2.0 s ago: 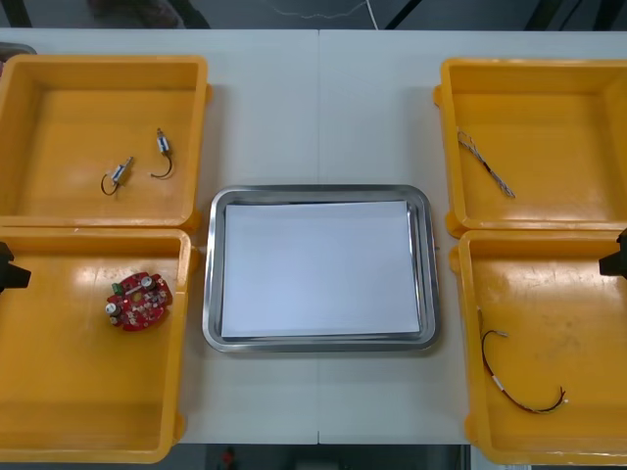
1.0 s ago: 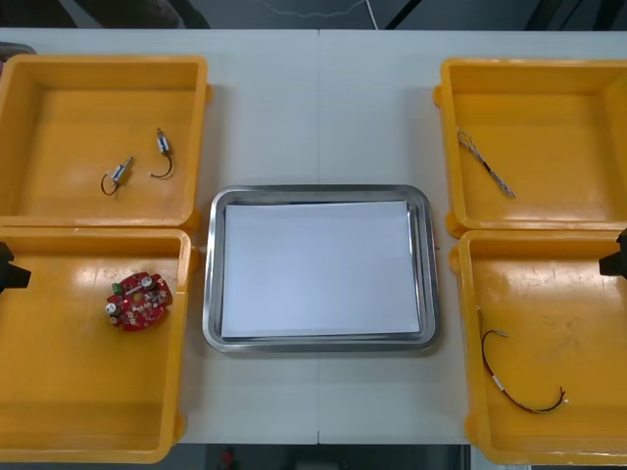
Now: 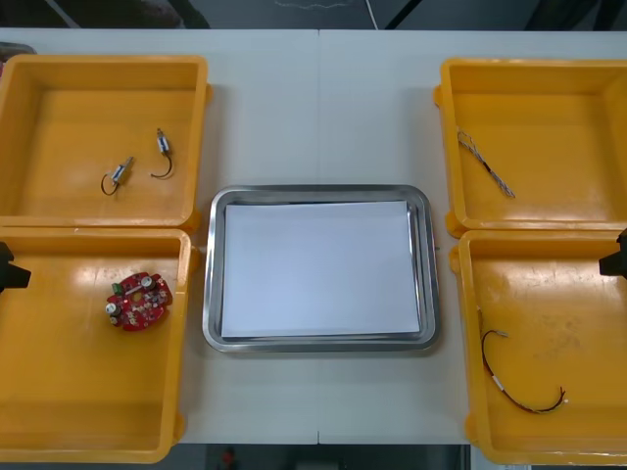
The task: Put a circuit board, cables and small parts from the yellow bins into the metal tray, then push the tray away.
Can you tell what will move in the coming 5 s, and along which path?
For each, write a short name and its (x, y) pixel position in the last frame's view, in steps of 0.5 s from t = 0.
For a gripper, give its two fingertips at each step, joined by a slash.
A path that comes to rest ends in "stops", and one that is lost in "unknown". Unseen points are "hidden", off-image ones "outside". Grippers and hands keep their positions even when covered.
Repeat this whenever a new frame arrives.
red circuit board: (139, 302) (139, 302) (139, 302) (139, 302) (139, 302) (139, 302) (139, 302) (139, 302) (139, 302) (130, 303) (109, 295)
robot's left gripper: (24, 281)/outside (24, 281)/outside (24, 281)/outside (24, 281)/outside (39, 295)/(2, 291) (67, 312)/(31, 311) (98, 303)/(66, 302) (122, 304)/(92, 302) (125, 309)/(95, 307) (117, 308)/(108, 307) (83, 306)/(72, 306)
robot's right gripper: (601, 269)/outside (601, 269)/outside (601, 269)/outside (601, 269)/outside (597, 302)/outside (567, 329)/(604, 332) (548, 342)/(581, 334) (543, 360)/(574, 346) (518, 379)/(548, 364) (509, 377)/(539, 364) (503, 383)/(532, 371)

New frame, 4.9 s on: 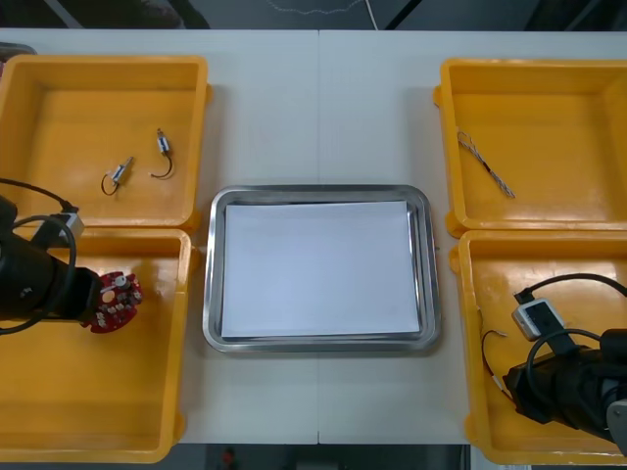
red circuit board: (109, 303) (111, 266) (193, 260) (250, 278) (262, 292) stops
curved multicolored cable: (503, 379) (503, 379) (503, 379) (510, 374) (521, 374) (574, 345) (593, 318) (570, 288) (523, 257) (441, 245) (388, 257)
robot's left gripper: (89, 309)/(79, 308) (90, 270)/(79, 269) (174, 263)/(164, 260) (238, 277)/(228, 274) (245, 293)/(235, 290) (257, 297)/(227, 289) (245, 275)/(212, 268) (196, 213)/(163, 207) (150, 194)/(119, 189) (145, 177)/(119, 170) (137, 175)/(116, 160)
robot's right gripper: (507, 380)/(537, 369) (494, 389)/(523, 377) (493, 386)/(521, 374) (501, 382)/(510, 378) (512, 379)/(513, 379) (570, 351)/(571, 350) (586, 330)/(588, 329) (578, 305)/(579, 304) (517, 265)/(518, 264) (437, 253)/(438, 251) (383, 262)/(383, 261)

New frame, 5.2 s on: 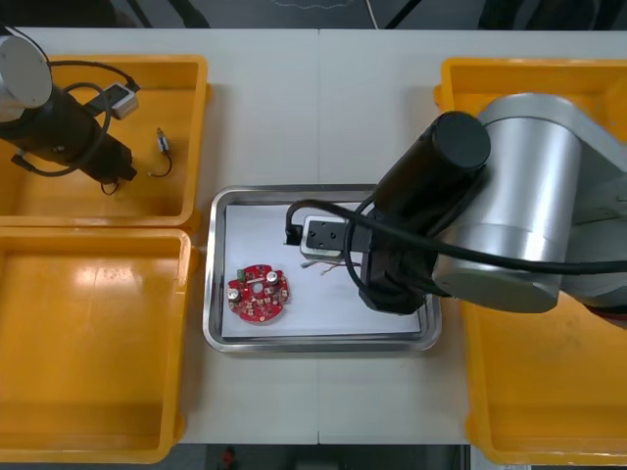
small silver part with black wire: (117, 176) (117, 176) (108, 171) (97, 165) (119, 162) (177, 162) (223, 205) (247, 228) (255, 234) stops
curved multicolored cable: (372, 266) (359, 298) (354, 307) stops
robot's left gripper: (134, 177)/(112, 164) (134, 182)/(115, 170) (127, 181)/(120, 176) (117, 171)/(109, 166) (118, 160)/(108, 156) (184, 153)/(173, 152) (237, 210)/(226, 208) (258, 228)/(248, 226) (263, 234)/(253, 231) (270, 236)/(241, 229) (266, 227)/(235, 219)
robot's right gripper: (370, 269)/(370, 268) (356, 299)/(356, 298) (358, 315)/(359, 312) (352, 330)/(355, 298) (388, 293)/(395, 259) (402, 228)/(417, 192) (460, 164)/(485, 133) (524, 147)/(555, 124) (540, 155)/(571, 139) (519, 152)/(547, 139) (496, 159)/(521, 148)

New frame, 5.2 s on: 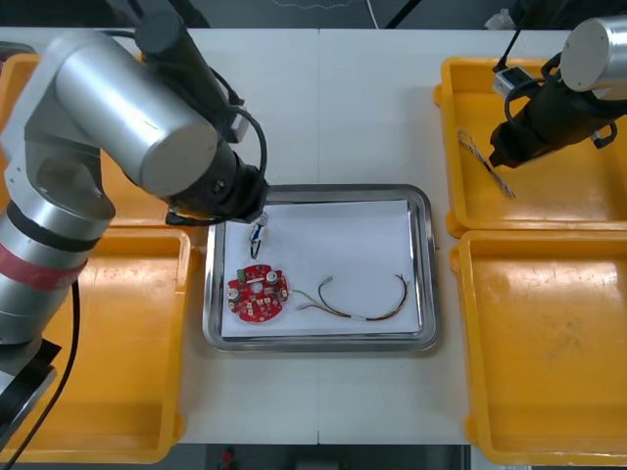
small silver part with black wire: hidden (164, 153) (164, 153) (164, 153) (164, 153) (164, 153) (155, 152) (145, 151) (127, 147) (118, 145) (116, 140)
thin gray twisted cable: (485, 164) (485, 164) (485, 164) (493, 144) (502, 124) (495, 117) (427, 156) (372, 191) (368, 211) (360, 233) (357, 234)
robot's left gripper: (254, 214)/(221, 209) (196, 163)/(162, 166) (180, 137)/(150, 146) (170, 130)/(142, 139) (167, 132)/(141, 142) (179, 147)/(154, 155) (171, 149)/(163, 152) (149, 150)/(140, 152) (141, 150)/(132, 151) (134, 149)/(123, 149) (133, 143)/(122, 143)
robot's right gripper: (492, 163)/(518, 153) (478, 182)/(502, 172) (478, 182)/(499, 172) (494, 175)/(495, 175) (531, 155)/(532, 155) (505, 127)/(505, 127) (444, 166)/(444, 165) (373, 195)/(373, 194) (374, 207)/(375, 207) (371, 232)/(371, 232) (367, 250)/(369, 220)

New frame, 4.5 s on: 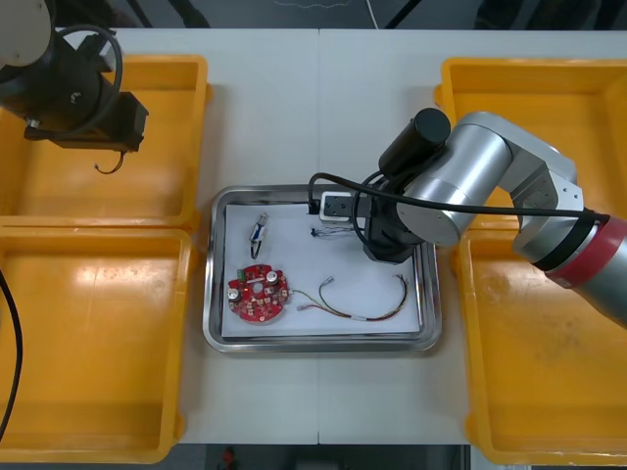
small silver part with black wire: (118, 145) (116, 140) (155, 159) (194, 178) (229, 196) (248, 211) (267, 227) (278, 237) stops
robot's left gripper: (134, 149)/(123, 149) (133, 143)/(122, 143) (137, 143)/(126, 142) (183, 163)/(172, 164) (254, 201)/(243, 200) (287, 224)/(277, 223) (291, 236)/(281, 235) (288, 240)/(279, 239) (298, 241)/(269, 237) (298, 233)/(267, 230) (264, 187)/(230, 191)
robot's right gripper: (371, 232)/(371, 232) (367, 250)/(369, 220) (394, 247)/(398, 216) (410, 198)/(426, 168) (460, 201)/(489, 179) (523, 204)/(559, 196) (593, 240)/outside (604, 298)/outside (605, 303)/outside stops

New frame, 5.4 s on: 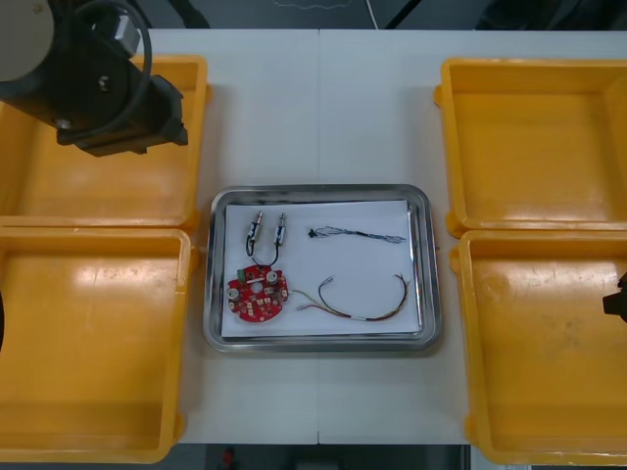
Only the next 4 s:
robot's left gripper: (186, 144)/(150, 153) (112, 151)/(75, 157) (64, 210)/(27, 212) (47, 258)/(8, 260) (44, 262)/(5, 264) stops
robot's right gripper: (606, 306)/outside (589, 305)/outside (501, 275)/(532, 262) (414, 301)/(437, 274) (364, 320)/(376, 285) (336, 343)/(340, 308) (319, 366)/(323, 331) (312, 366)/(315, 332) (313, 365)/(316, 336)

